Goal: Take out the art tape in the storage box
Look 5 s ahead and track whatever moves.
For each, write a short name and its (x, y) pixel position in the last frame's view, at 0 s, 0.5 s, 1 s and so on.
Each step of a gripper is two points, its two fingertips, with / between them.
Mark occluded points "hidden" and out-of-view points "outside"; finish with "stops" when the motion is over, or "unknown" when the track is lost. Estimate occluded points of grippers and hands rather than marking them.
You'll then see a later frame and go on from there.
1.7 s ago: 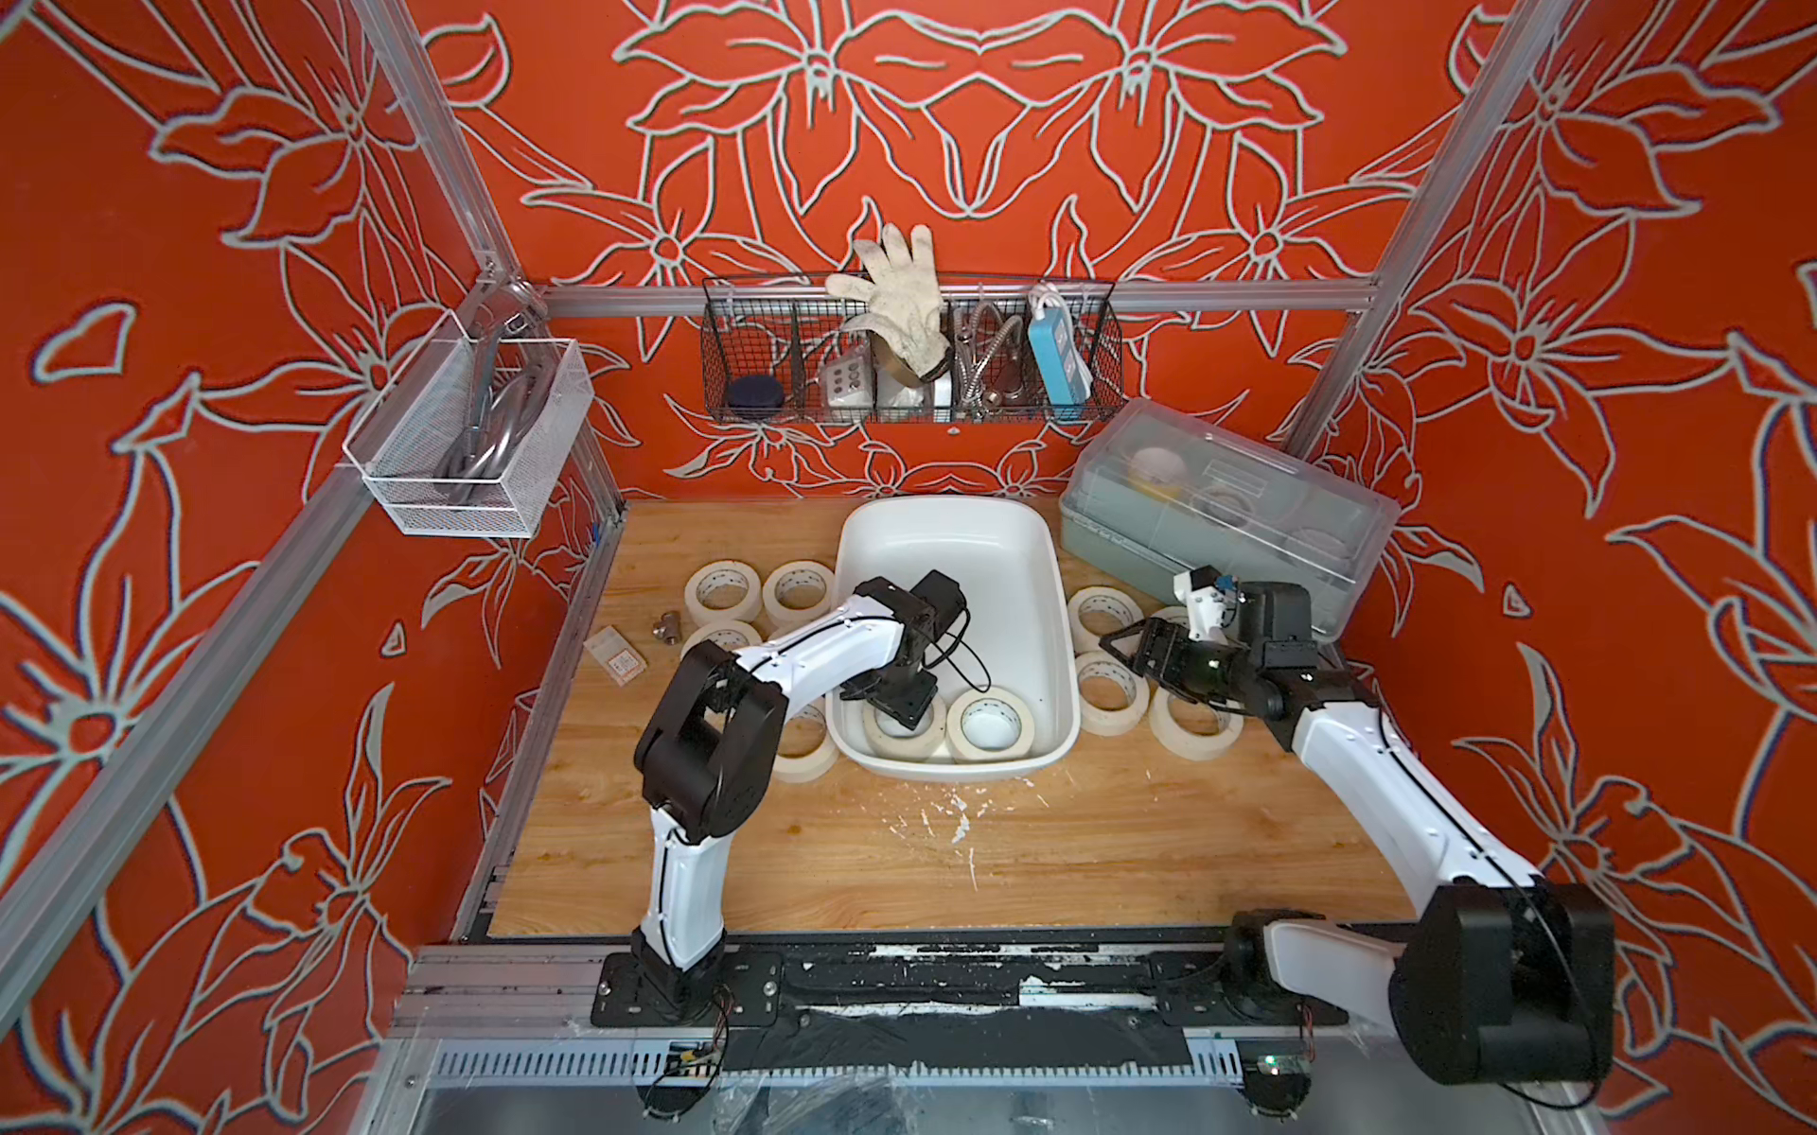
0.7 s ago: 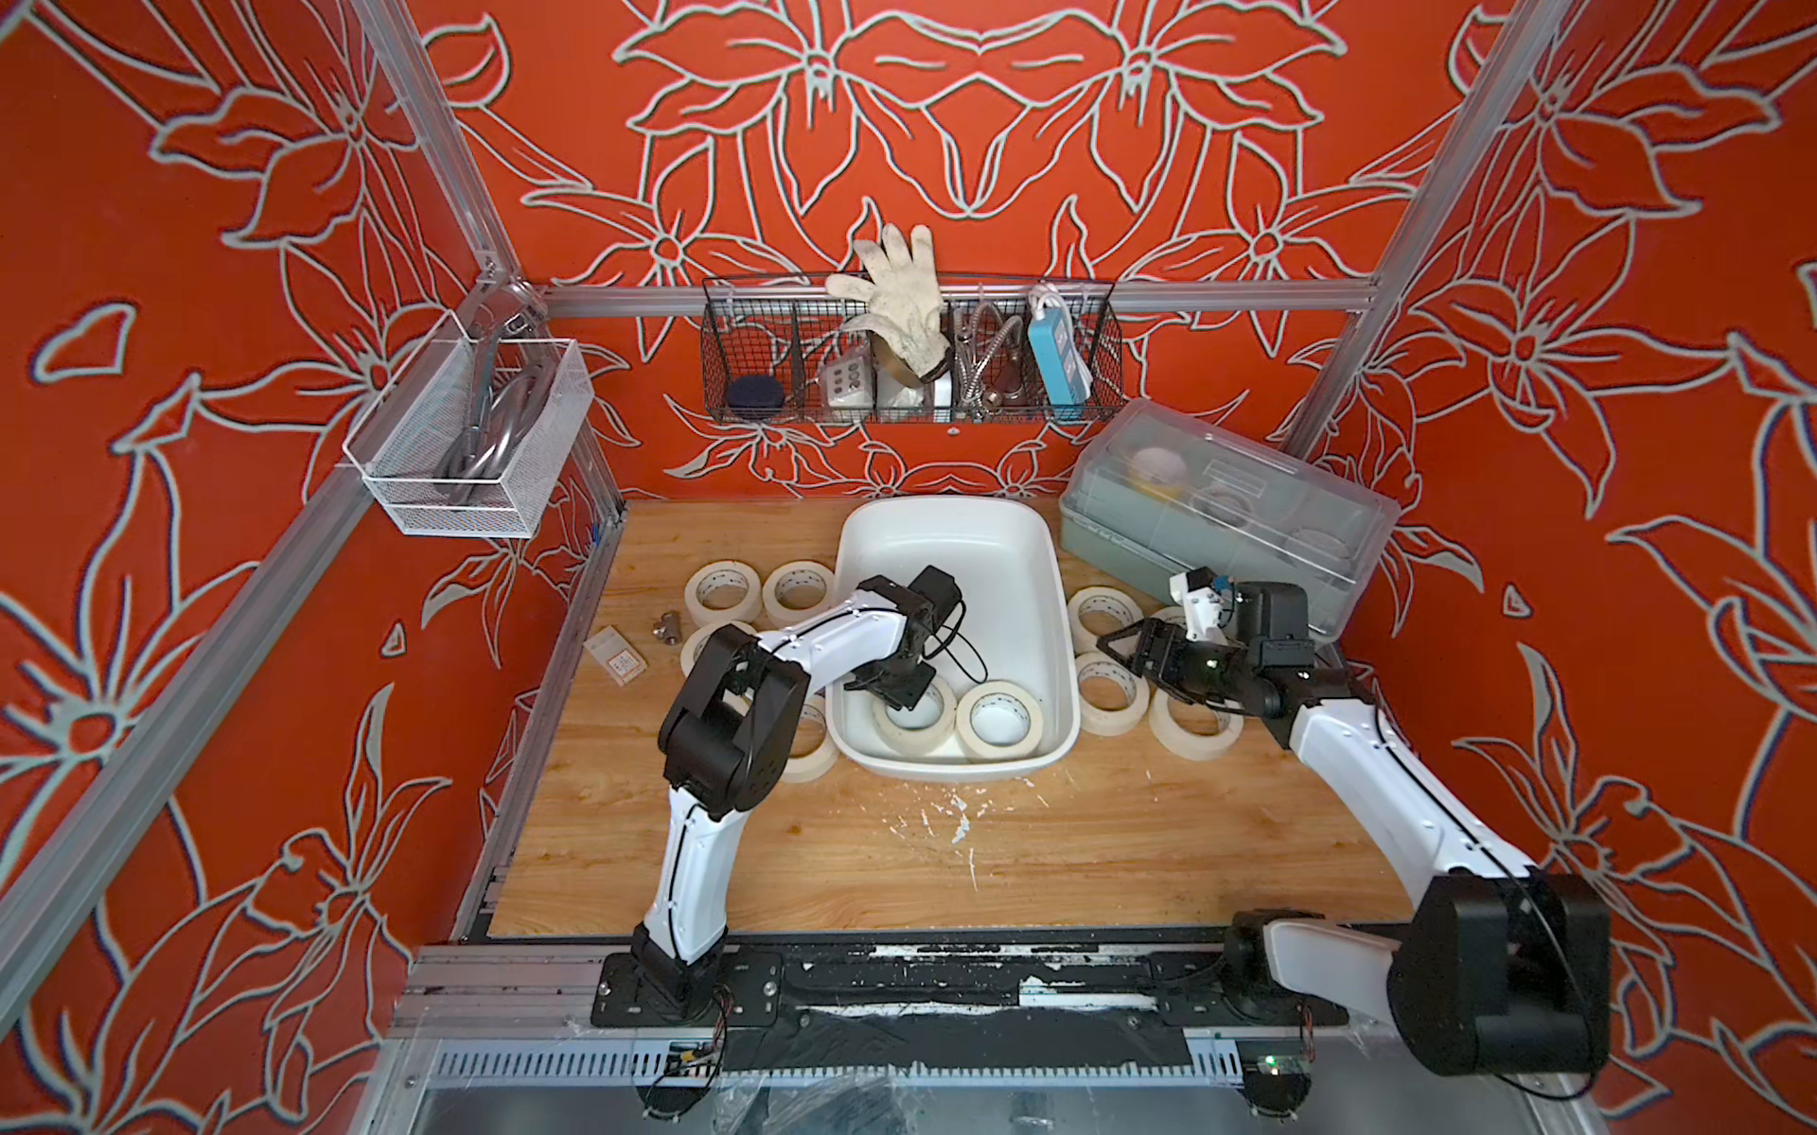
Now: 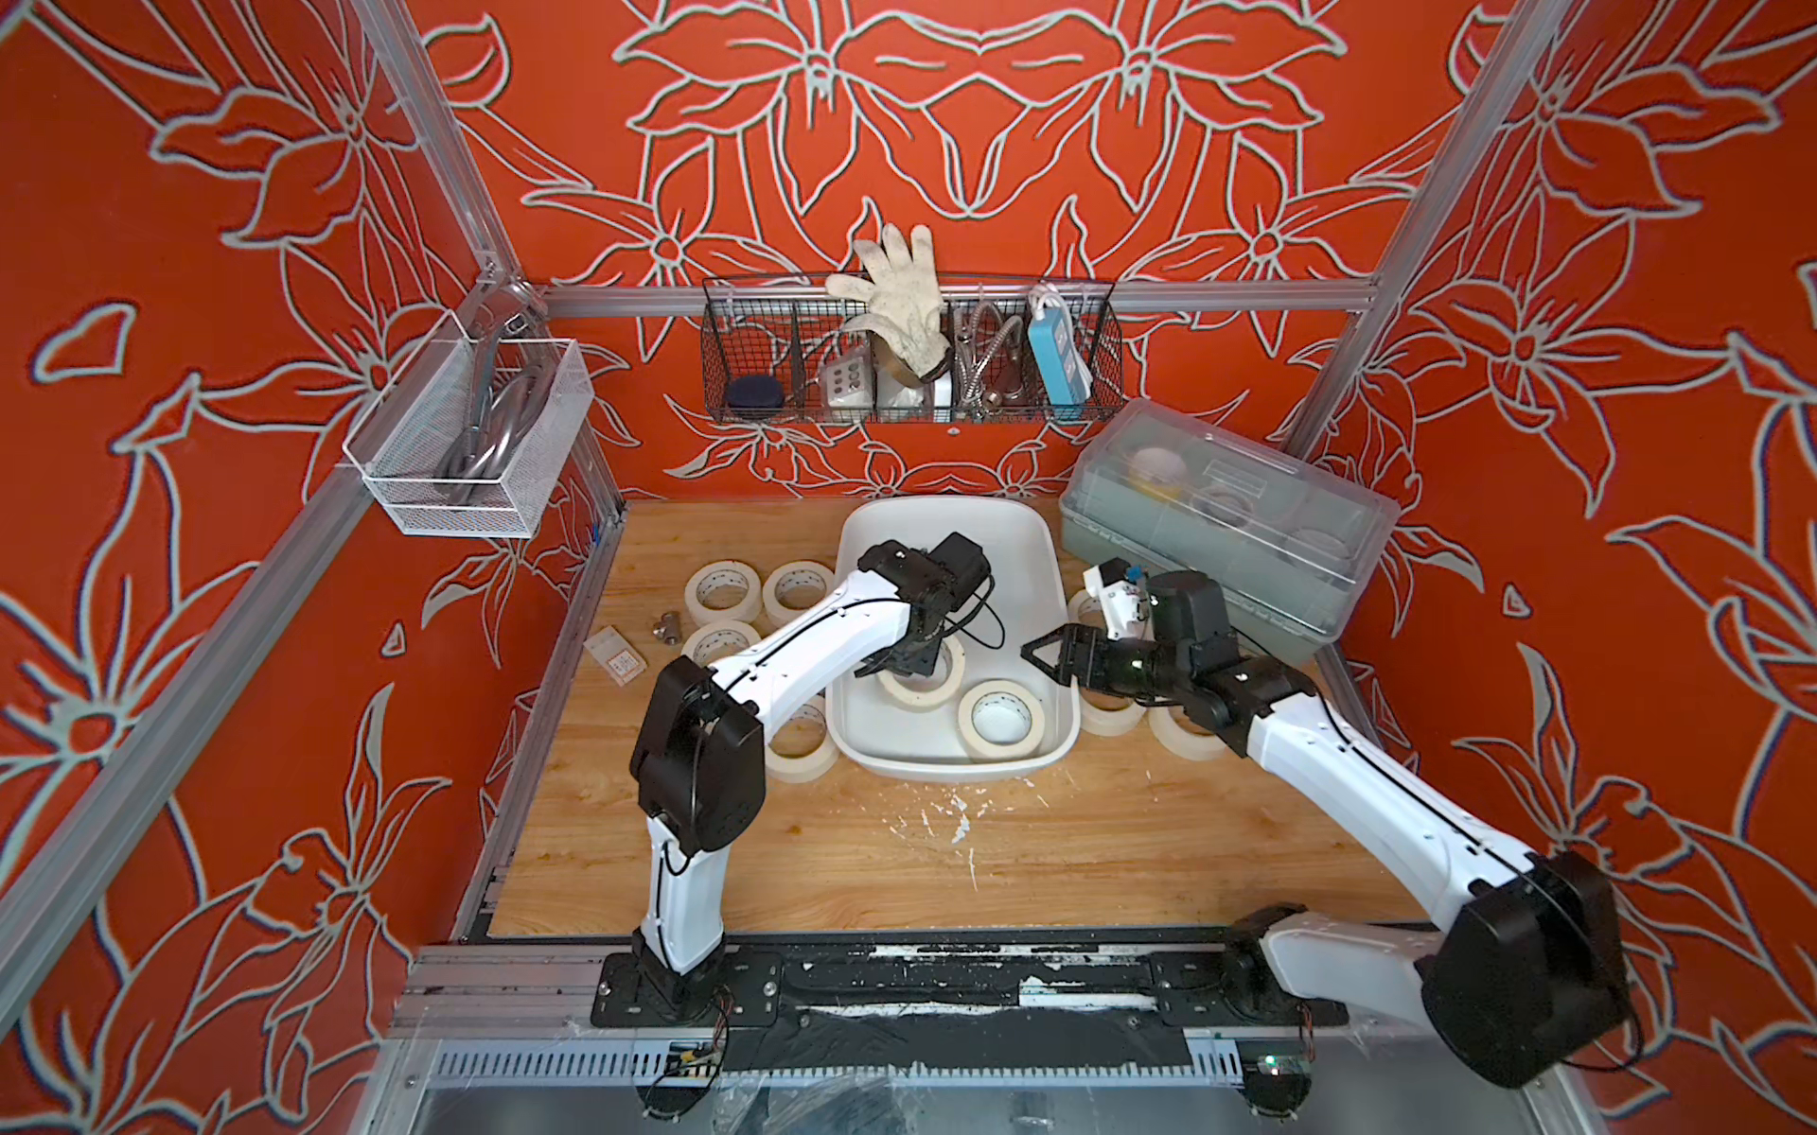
cream masking tape roll: (920, 667) (930, 677) (934, 681) (945, 679) (989, 655) (1095, 670) (1150, 727) (1129, 783) (1117, 773) stops
robot's left gripper: (877, 654)/(891, 658) (886, 667)/(900, 670) (889, 672)/(904, 674) (892, 672)/(919, 673) (877, 652)/(937, 648) (877, 655)/(938, 648) (882, 661)/(943, 654) (889, 667)/(949, 660) (890, 678)/(949, 672) (884, 682)/(944, 674) (897, 686)/(957, 684)
robot's right gripper: (1023, 651)/(1056, 660) (962, 662)/(1004, 660) (957, 657)/(989, 653) (968, 654)/(981, 651) (1011, 646)/(1024, 642) (1158, 635)/(1174, 637) (1194, 738)/(1209, 744) (1161, 784)/(1175, 791) (1148, 777)/(1161, 782) (1134, 768)/(1161, 779) (1127, 719)/(1160, 730)

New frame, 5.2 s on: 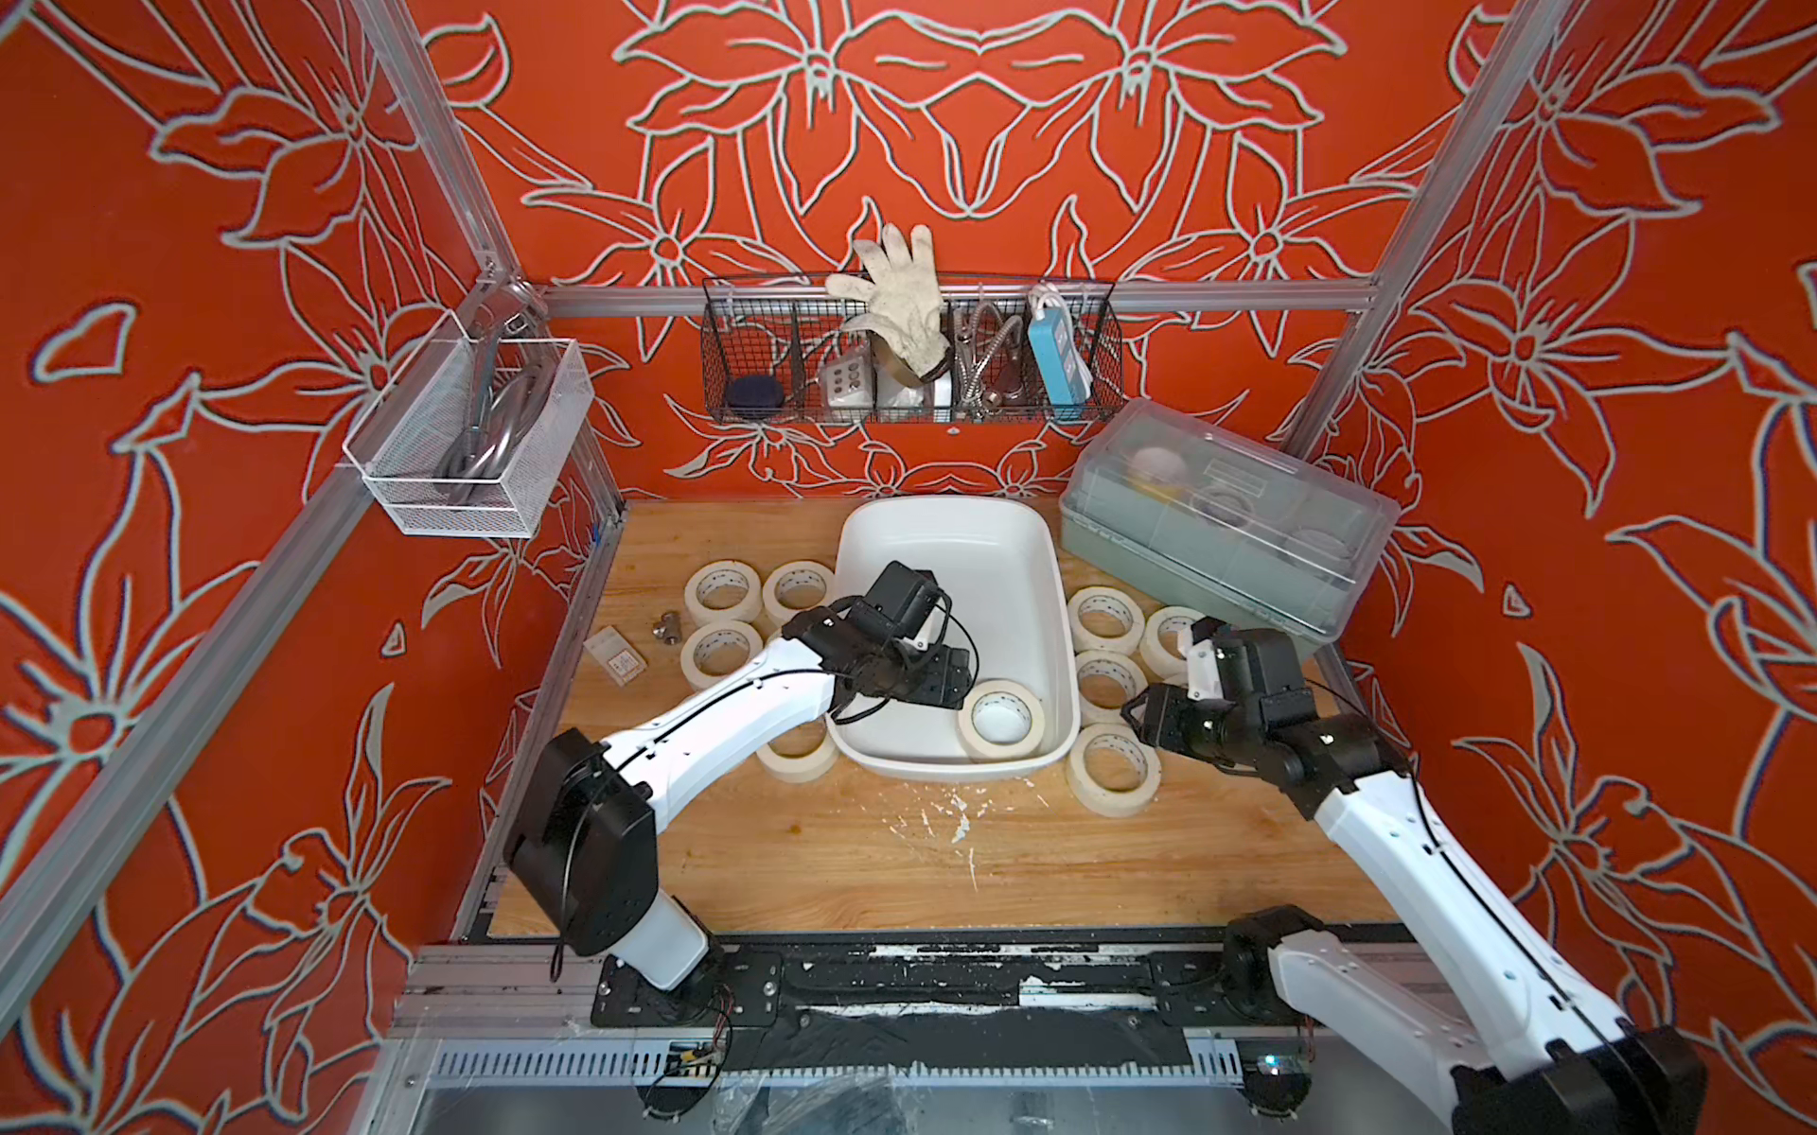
cream masking tape roll: (999, 721) (999, 721) (999, 721) (994, 712) (974, 684) (977, 687) (965, 701) (962, 698) (967, 700) (991, 695) (1119, 700)
robot's left gripper: (912, 679)/(970, 686) (932, 686)/(981, 701) (950, 700)/(987, 711) (960, 699)/(974, 703) (933, 668)/(949, 672) (927, 667)/(944, 672) (916, 680)/(933, 684) (914, 679)/(931, 683) (918, 679)/(935, 683) (896, 666)/(963, 673) (880, 659)/(957, 666)
robot's right gripper: (1123, 711)/(1157, 721) (1118, 723)/(1152, 731) (1112, 726)/(1145, 734) (1110, 723)/(1142, 730) (1105, 722)/(1139, 730) (1058, 694)/(1097, 700) (997, 681)/(1037, 681) (975, 689)/(1015, 687) (983, 685)/(999, 684) (1007, 680)/(1023, 676) (1143, 687)/(1161, 688)

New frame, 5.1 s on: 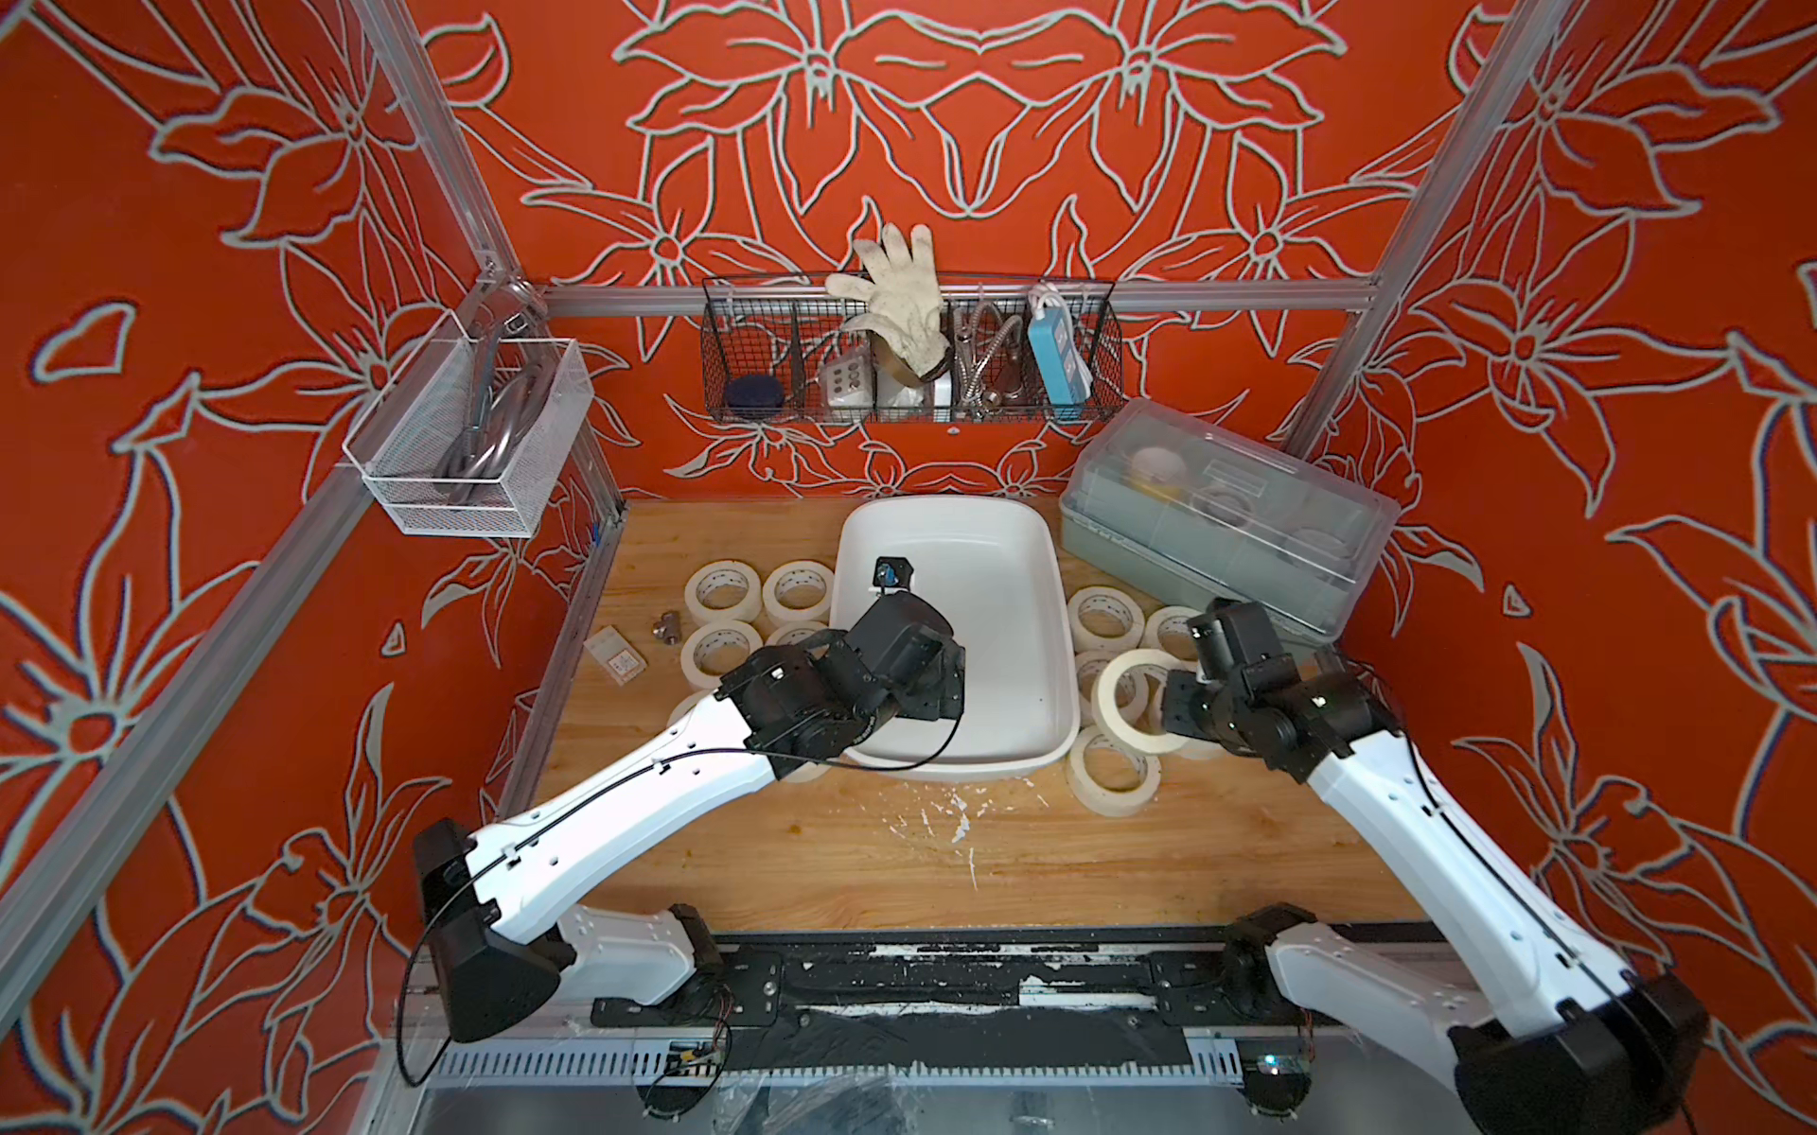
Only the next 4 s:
cream masking tape roll: (1144, 701) (1209, 770) (1215, 796) stops
robot's left gripper: (881, 660)/(957, 666) (883, 664)/(958, 669) (878, 669)/(953, 673) (878, 670)/(953, 673) (855, 664)/(930, 665) (747, 638)/(826, 632) (665, 691)/(735, 672) (683, 679)/(751, 665) (701, 678)/(767, 671)
robot's right gripper: (1174, 704)/(1193, 707) (1257, 792)/(1273, 807) (1240, 825)/(1253, 841) (1227, 810)/(1249, 836) (1227, 738)/(1276, 792) (1199, 643)/(1270, 670) (1187, 666)/(1261, 681) (1186, 664)/(1260, 676) (1167, 665)/(1238, 669)

